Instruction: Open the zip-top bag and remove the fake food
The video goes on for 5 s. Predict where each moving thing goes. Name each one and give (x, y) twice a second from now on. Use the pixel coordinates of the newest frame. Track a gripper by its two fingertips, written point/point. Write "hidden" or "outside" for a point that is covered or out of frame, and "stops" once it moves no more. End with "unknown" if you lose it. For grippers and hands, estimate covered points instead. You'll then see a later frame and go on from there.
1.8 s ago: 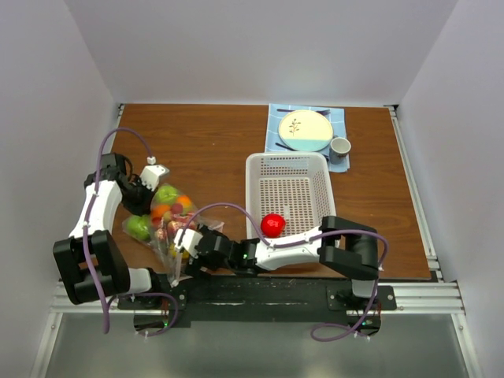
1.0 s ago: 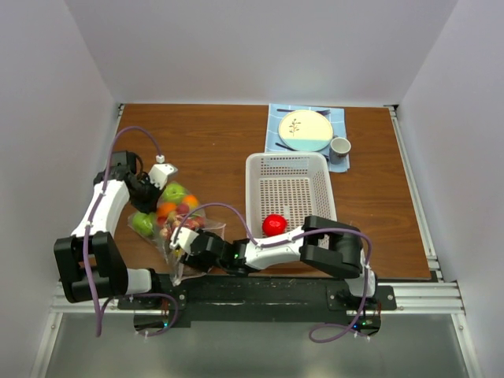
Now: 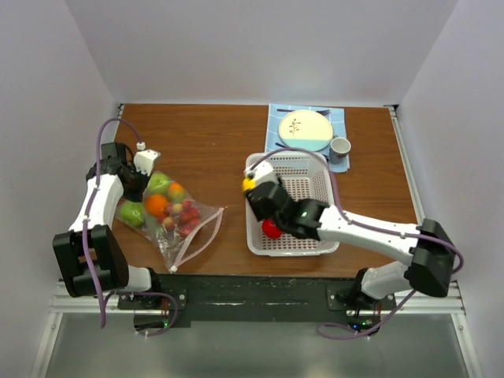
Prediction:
yellow fake fruit: (252, 186) (299, 205) (305, 205) (308, 209) stops
bunch of red fake berries: (180, 218) (186, 223) (186, 223) (186, 223) (184, 223) (187, 216) (185, 218) (184, 218) (186, 218) (190, 223) (195, 222)
robot's left gripper: (141, 198)/(141, 198) (147, 199)/(147, 199) (145, 204)/(148, 205) (146, 203)/(147, 203) (147, 210)/(147, 210) (146, 211)/(146, 211) (145, 213)/(145, 213) (145, 214)/(145, 214) (145, 214)/(145, 214) (142, 211)/(142, 211) (140, 211)/(140, 211)
robot's right gripper: (256, 204)/(272, 196) (274, 197)/(298, 189) (251, 202)/(263, 195) (223, 241)/(223, 241) (193, 249)/(210, 233) (198, 225)/(221, 211) (186, 248)/(204, 232) (186, 237)/(201, 224) (192, 235)/(199, 229) (207, 234)/(214, 228) (224, 220)/(224, 220)

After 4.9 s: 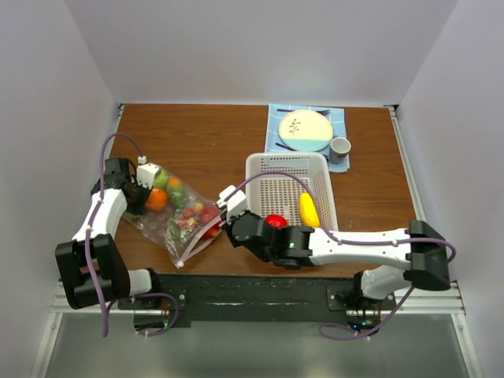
bunch of red fake berries: (195, 222) (193, 223) (192, 223) (192, 223) (192, 223) (192, 223) (192, 223) (195, 222) (211, 220) (224, 207) (262, 181)
robot's right gripper: (224, 221)/(224, 221) (212, 248)/(225, 232) (197, 241)/(213, 222) (203, 238)/(218, 223) (209, 239)/(226, 224) (203, 240)/(219, 226) (197, 236)/(211, 223) (203, 234)/(210, 227) (217, 227)/(226, 220) (233, 210)/(242, 202) (276, 163)/(288, 160)

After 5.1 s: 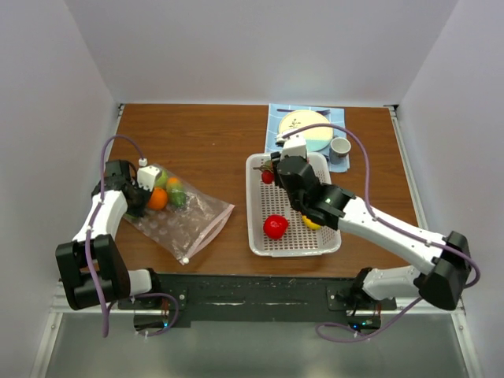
bunch of red fake berries: (276, 172) (277, 183) (279, 182) (279, 182) (279, 182) (279, 182) (279, 182) (279, 182) (279, 182) (280, 181) (283, 180)
orange-green fake mango: (176, 193) (176, 193) (176, 193) (176, 193) (178, 192) (180, 194) (181, 195) (182, 196) (195, 203) (212, 220) (212, 219)
fake orange: (157, 198) (157, 198) (155, 198) (155, 198) (158, 199) (160, 202) (157, 206) (164, 206) (174, 208) (193, 237) (195, 235)
round green fake fruit: (134, 207) (133, 207) (131, 205) (131, 205) (133, 204) (134, 206) (132, 207) (137, 205) (151, 198) (173, 223) (172, 230)
round green fake fruit: (157, 179) (157, 179) (156, 177) (156, 177) (157, 178) (157, 180) (156, 180) (159, 181) (175, 183) (192, 204) (190, 210)
white plastic basket: (292, 205) (292, 205) (292, 205) (292, 205) (292, 205) (292, 205) (292, 205) (292, 205) (292, 205) (295, 203) (302, 201)
red fake apple: (276, 226) (276, 226) (276, 226) (276, 226) (276, 226) (276, 226) (276, 226) (276, 226) (276, 226) (279, 225) (287, 224)
robot's left gripper: (142, 213)/(142, 213) (145, 211)/(146, 212) (128, 195)/(136, 197) (130, 181)/(137, 183) (140, 186)/(147, 188) (135, 188)/(147, 191) (125, 181)/(139, 186) (145, 192)/(149, 193) (153, 188)/(153, 188) (155, 184)/(155, 184) (144, 193)/(145, 193)
robot's right gripper: (279, 165)/(290, 162) (271, 178)/(298, 171) (246, 186)/(272, 176) (226, 223)/(244, 210) (221, 228)/(240, 214) (217, 236)/(239, 219) (214, 237)/(235, 221) (214, 237)/(235, 221) (214, 237)/(235, 220) (218, 238)/(240, 221) (227, 241)/(247, 226)

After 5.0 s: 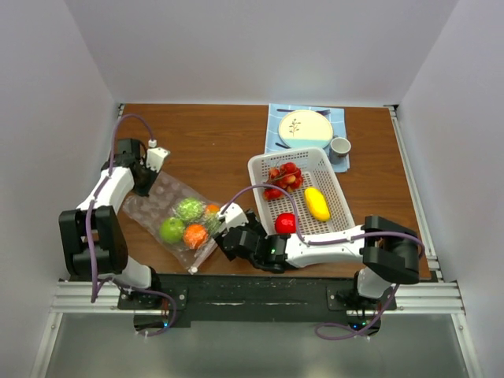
bunch of red fake berries: (283, 180) (283, 180) (283, 180) (283, 180) (283, 180) (283, 180) (295, 179) stops
orange-green fake mango: (213, 219) (209, 218) hidden hidden hidden (244, 191) hidden (294, 214) stops
fake orange: (195, 235) (194, 234) (192, 233) (188, 228) (190, 228) (183, 215) (187, 207) (188, 213) (192, 213) (193, 215) (196, 217)
round green fake fruit: (172, 230) (170, 229) (169, 229) (164, 227) (165, 229) (159, 223) (162, 226) (164, 227) (166, 228) stops
round green fake fruit: (190, 210) (187, 209) (186, 208) (184, 205) (182, 204) (163, 196) (165, 200) (167, 200) (170, 202) (173, 202) (183, 200)
robot's left gripper: (145, 193)/(145, 193) (139, 193)/(141, 193) (142, 195)/(143, 196) (150, 201)/(151, 201) (147, 205)/(147, 205) (131, 205)/(131, 205) (134, 208)/(134, 208) (137, 208)/(137, 208) (126, 197)/(147, 206) (128, 191)/(151, 202) (139, 193)/(161, 203)
robot's right gripper: (226, 241)/(246, 226) (220, 246)/(240, 229) (206, 237)/(227, 219) (204, 228)/(224, 211) (213, 229)/(224, 219) (239, 209)/(253, 201) (271, 193)/(299, 187) (251, 198)/(275, 188) (225, 228)/(228, 224) (213, 223)/(217, 219) (209, 227)/(216, 220)

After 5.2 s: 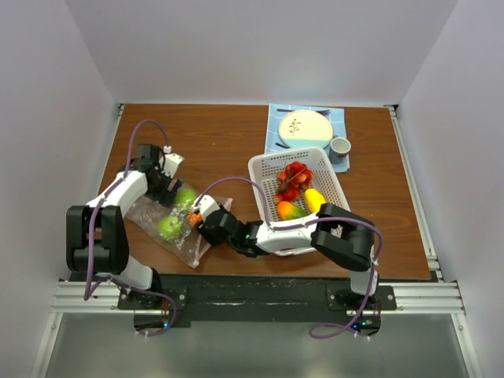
clear zip-top bag: (178, 220) (179, 222) (181, 222) (181, 223) (180, 223) (180, 222) (184, 221) (183, 222) (185, 224) (185, 226) (186, 231)
fake orange: (198, 217) (199, 219) (199, 220) hidden hidden (265, 181) hidden (270, 183) stops
round green fake fruit: (170, 228) (173, 231) (176, 233) (177, 234) (178, 233) (179, 232) (182, 234) (182, 235) (183, 235) (186, 235) (185, 241)
round green fake fruit: (186, 199) (190, 201) (191, 202) hidden (193, 203) (194, 202) (197, 204) (196, 204) (195, 203) (196, 205) (202, 212)
robot's left gripper: (147, 192)/(168, 204) (153, 202)/(171, 214) (158, 201)/(175, 215) (158, 201)/(174, 216) (146, 199)/(164, 211) (147, 204)/(166, 215) (150, 198)/(164, 207) (151, 208)/(164, 217) (155, 219)/(167, 229) (160, 224)/(170, 232) (170, 226)/(177, 233)
robot's right gripper: (206, 231)/(217, 220) (201, 236)/(219, 216) (194, 232)/(212, 212) (197, 230)/(208, 216) (215, 229)/(229, 214) (268, 186)/(288, 181) (270, 190)/(299, 183) (241, 208)/(254, 200) (221, 236)/(226, 230) (206, 240)/(218, 227) (193, 255)/(208, 234)

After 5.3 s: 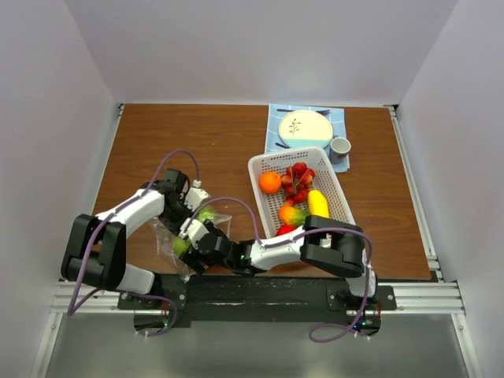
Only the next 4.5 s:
clear zip-top bag: (187, 235) (186, 232) (187, 232) (187, 233) (187, 234) (187, 234) (185, 224) stops
orange-green fake mango: (297, 217) (297, 217) (297, 217) (297, 217) (297, 217) (297, 217) (297, 217) hidden hidden (306, 224)
round green fake fruit: (184, 245) (182, 239) (183, 241) (185, 240) hidden (194, 242) (225, 213) hidden hidden (284, 213)
round green fake fruit: (206, 217) (203, 213) (202, 213) (204, 215) (207, 216) (206, 216) (201, 208) stops
robot's left gripper: (173, 228)/(179, 234) (168, 211)/(178, 221) (157, 210)/(169, 222) (164, 227)/(171, 235) (176, 234)/(182, 241) (173, 229)/(178, 235) (164, 215)/(170, 219) (169, 206)/(178, 213) (174, 190)/(184, 197) (185, 187)/(194, 193)
robot's right gripper: (189, 260)/(204, 238) (188, 254)/(205, 232) (192, 254)/(210, 232) (189, 252)/(207, 231) (182, 253)/(200, 231) (191, 252)/(204, 235) (220, 222)/(239, 207) (276, 191)/(302, 188) (270, 193)/(289, 189) (236, 223)/(236, 223)

